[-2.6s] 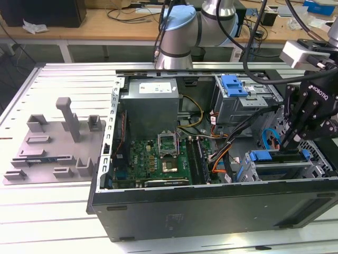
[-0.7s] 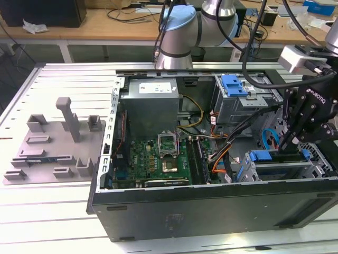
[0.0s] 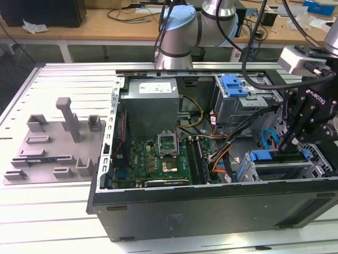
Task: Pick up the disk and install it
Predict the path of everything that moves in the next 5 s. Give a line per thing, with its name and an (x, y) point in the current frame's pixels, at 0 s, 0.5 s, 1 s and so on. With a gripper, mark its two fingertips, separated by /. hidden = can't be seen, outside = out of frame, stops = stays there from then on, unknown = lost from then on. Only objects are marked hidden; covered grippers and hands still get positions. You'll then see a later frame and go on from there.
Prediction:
gripper: (284, 147)/(286, 150) (284, 148)/(286, 150) (284, 148)/(285, 150) (284, 148)/(285, 151) (283, 149)/(285, 151) (283, 149)/(285, 151) (283, 149)/(284, 151) (282, 145)/(287, 152) (285, 141)/(290, 148) (291, 134)/(296, 141) (290, 131)/(296, 138)

